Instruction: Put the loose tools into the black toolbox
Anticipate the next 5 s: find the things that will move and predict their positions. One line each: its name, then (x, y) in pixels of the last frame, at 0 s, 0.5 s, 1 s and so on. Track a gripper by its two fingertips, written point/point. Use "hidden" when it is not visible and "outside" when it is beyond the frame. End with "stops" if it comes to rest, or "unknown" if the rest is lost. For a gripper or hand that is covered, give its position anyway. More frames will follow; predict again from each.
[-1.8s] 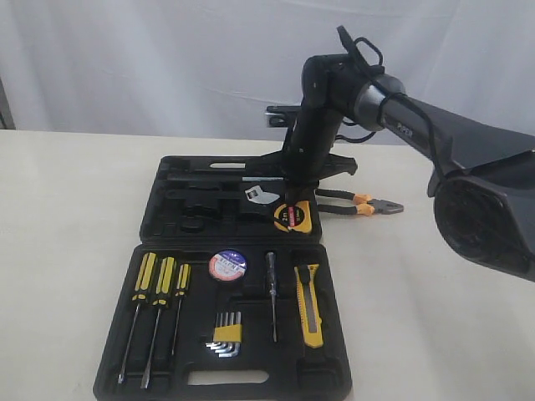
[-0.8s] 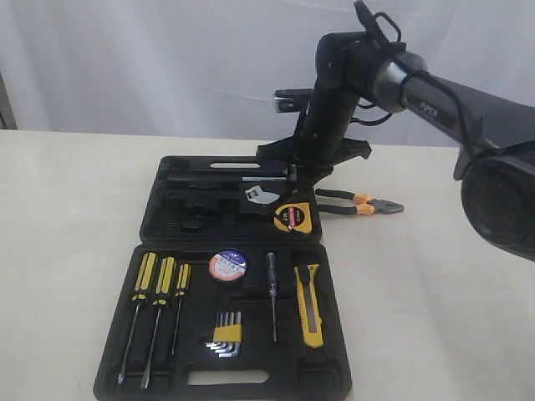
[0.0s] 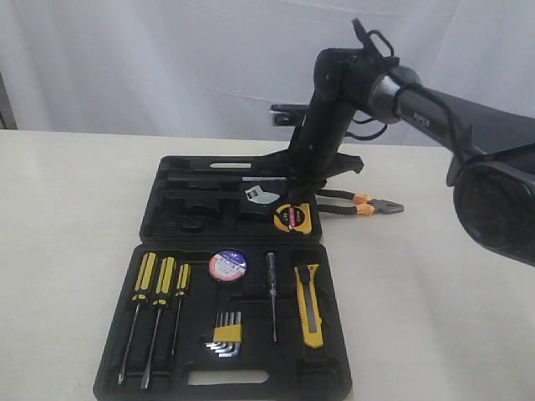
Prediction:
robot's right gripper: (292, 199)/(292, 199) (342, 118)/(342, 118) (415, 155)/(415, 155) (412, 157)/(412, 157) (408, 173)/(408, 173) (402, 166)/(402, 166) (369, 177)/(367, 155) (364, 206)/(364, 179) (361, 212)/(362, 186) (360, 217)/(360, 191) (359, 217)/(359, 191)

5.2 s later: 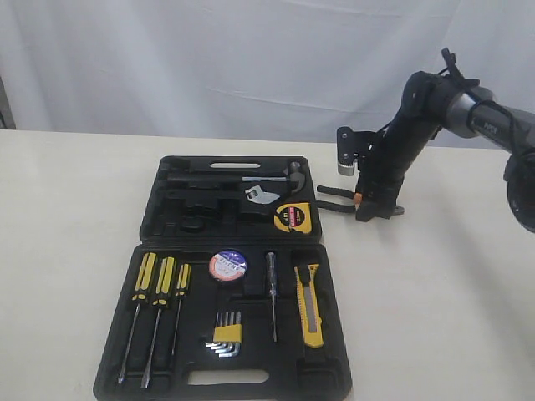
orange and black pliers: (359, 202) (361, 205) (361, 205) (361, 205) (362, 161) (264, 170) (212, 209) (210, 214) (211, 215) (217, 218) (221, 221)
robot's right gripper: (361, 220)/(360, 194) (366, 224)/(365, 200) (362, 224)/(367, 204) (362, 218)/(368, 198) (361, 176)/(368, 154) (273, 184)/(275, 157) (217, 221)/(218, 192) (211, 223)/(215, 193) (213, 230)/(216, 201) (224, 234)/(221, 205) (232, 220)/(233, 202)

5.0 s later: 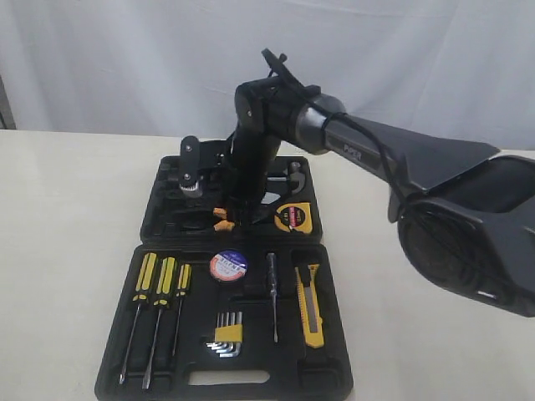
robot's right gripper: (232, 220)/(233, 202) (254, 200)/(254, 200) (260, 158)/(260, 158) (319, 161)/(319, 161) (315, 169)/(315, 169) (257, 203)/(257, 203) (205, 353)/(205, 352) outside outside/(217, 391) outside/(234, 348) outside/(230, 373)

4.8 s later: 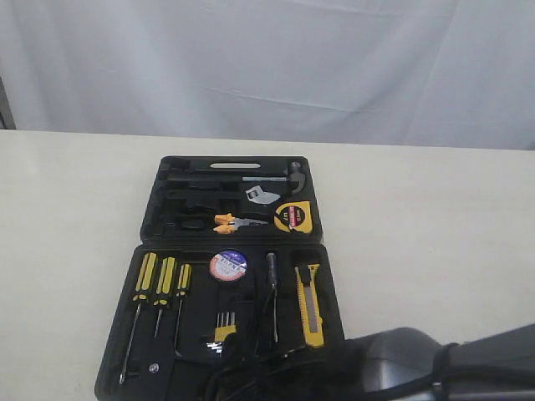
black toolbox: (227, 282) (227, 282) (228, 285) (234, 280) (245, 258) (242, 274) (237, 280) (227, 290) stops
robot's right gripper: outside/(239, 364) outside/(224, 371) outside/(222, 387) (185, 362)/(188, 340) (212, 190)/(217, 179) (272, 235)/(278, 230) (269, 233)/(275, 228) (254, 235)/(281, 219) (261, 163)/(278, 158) (377, 164)/(377, 164) (396, 196)/(396, 196)

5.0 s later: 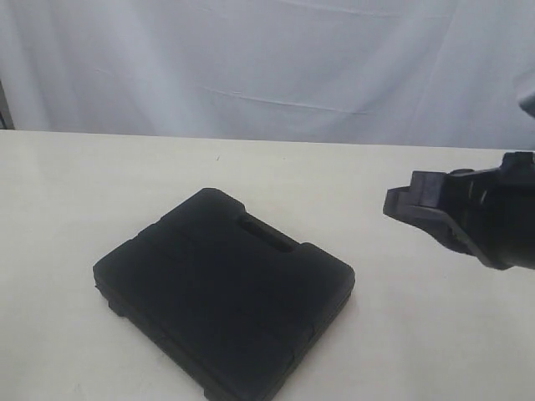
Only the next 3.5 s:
robot's right gripper: (396, 196)/(396, 196) (475, 143)/(475, 143) outside outside outside stops

